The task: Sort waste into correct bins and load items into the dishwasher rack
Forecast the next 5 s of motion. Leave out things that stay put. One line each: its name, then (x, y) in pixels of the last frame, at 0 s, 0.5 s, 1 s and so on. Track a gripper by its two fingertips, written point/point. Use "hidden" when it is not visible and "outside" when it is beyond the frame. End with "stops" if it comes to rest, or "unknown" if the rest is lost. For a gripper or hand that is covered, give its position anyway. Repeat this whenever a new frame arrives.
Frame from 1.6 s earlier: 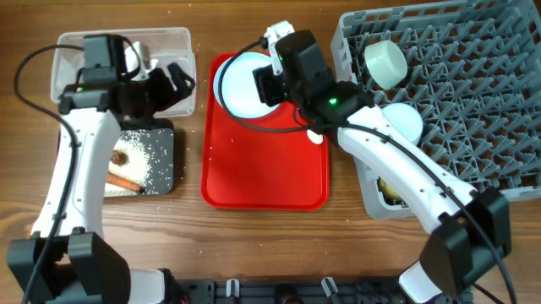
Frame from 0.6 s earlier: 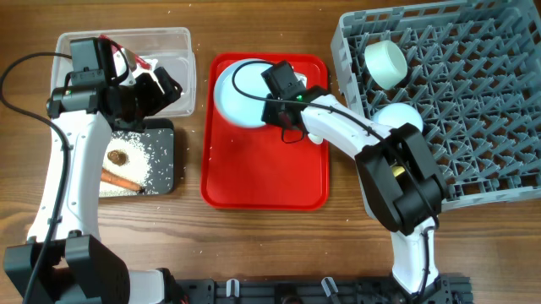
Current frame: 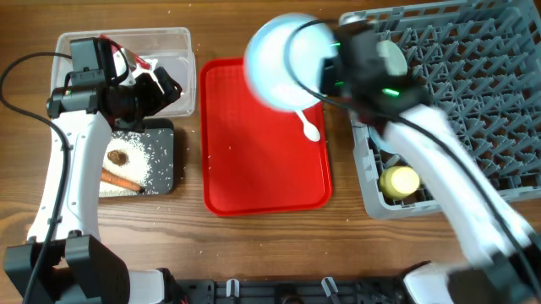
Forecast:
light blue plate: (290, 62) (349, 60) (408, 58) (444, 57) stops
white plastic spoon: (302, 117) (302, 117) (302, 117) (302, 117) (290, 104) (272, 92) (268, 90) (273, 91) (290, 97) (379, 119) (442, 144)
robot's right gripper: (342, 65)/(342, 65) (527, 34)/(528, 34) (476, 31)/(477, 31) (403, 38)/(454, 24) (278, 118)/(305, 108) (284, 121)/(308, 113) (261, 79)/(281, 73) (272, 94)/(277, 92) (290, 111)/(292, 110) (395, 114)/(398, 113) (452, 128)/(477, 134)

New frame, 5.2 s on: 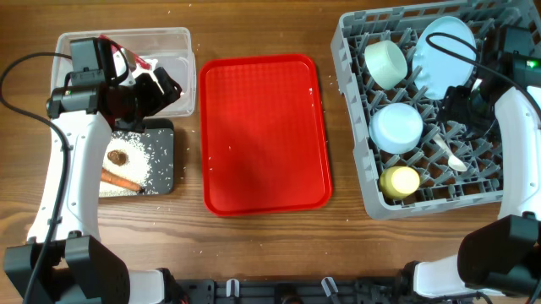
robot's left gripper: (146, 111)/(180, 89) (146, 111)/(180, 89) (146, 111)/(179, 89) (146, 111)/(179, 89) (146, 111)/(179, 89) (144, 102)/(179, 82) (154, 133)/(197, 138) (148, 161)/(189, 160) (143, 162)/(185, 160) stops
robot's right gripper: (446, 118)/(487, 130) (414, 95)/(469, 103) (408, 81)/(462, 80) (381, 154)/(428, 149) (375, 158)/(420, 152) stops

